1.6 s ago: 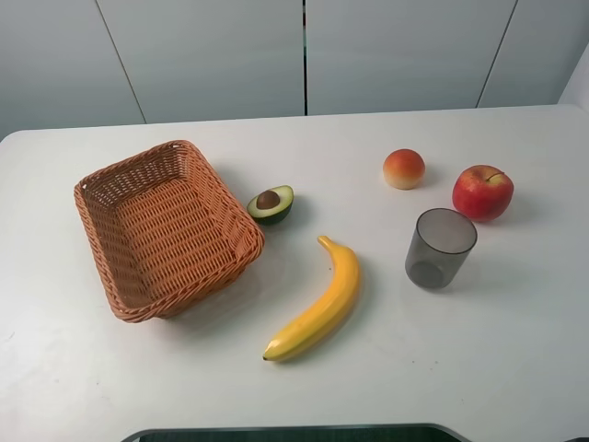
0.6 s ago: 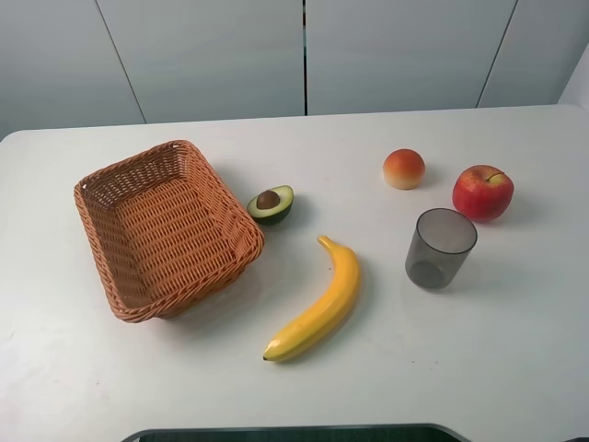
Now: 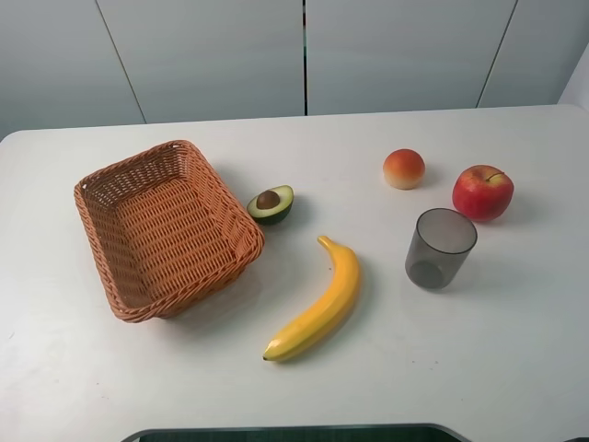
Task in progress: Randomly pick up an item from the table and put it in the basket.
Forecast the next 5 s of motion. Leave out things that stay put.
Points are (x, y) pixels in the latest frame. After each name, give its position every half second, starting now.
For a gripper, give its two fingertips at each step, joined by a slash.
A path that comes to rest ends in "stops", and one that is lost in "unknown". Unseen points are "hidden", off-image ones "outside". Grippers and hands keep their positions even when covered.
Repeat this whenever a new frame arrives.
yellow banana: (326, 305) (326, 305) (326, 305) (326, 305) (326, 305) (326, 305) (326, 305) (326, 305) (328, 296) (332, 273) (337, 250)
black robot gripper: outside outside outside outside outside (290, 298)/(369, 308) (300, 298)/(365, 307) (310, 298)/(361, 306) (317, 289)/(359, 295) (322, 264)/(361, 269) (326, 240)/(364, 243)

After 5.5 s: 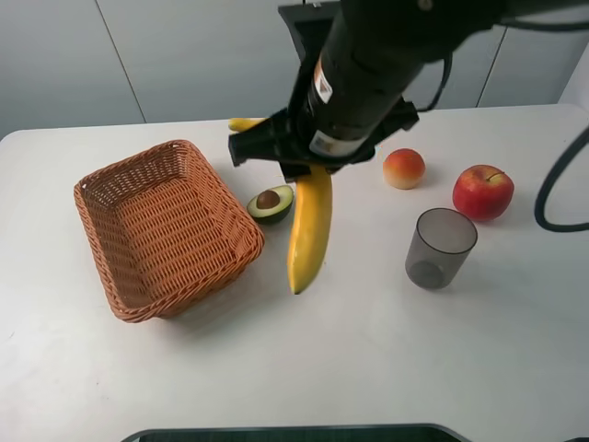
yellow banana: (306, 192) (218, 146) (202, 173) (188, 194) (174, 214) (167, 226) stops
black robot gripper: (293, 181)/(332, 173) (205, 142)/(240, 132) (190, 177)/(222, 165) (192, 167)/(245, 140) (195, 158)/(268, 115) (238, 156)/(314, 111) (364, 150)/(436, 123) (507, 145)/(570, 132) (563, 160)/(587, 154) outside outside

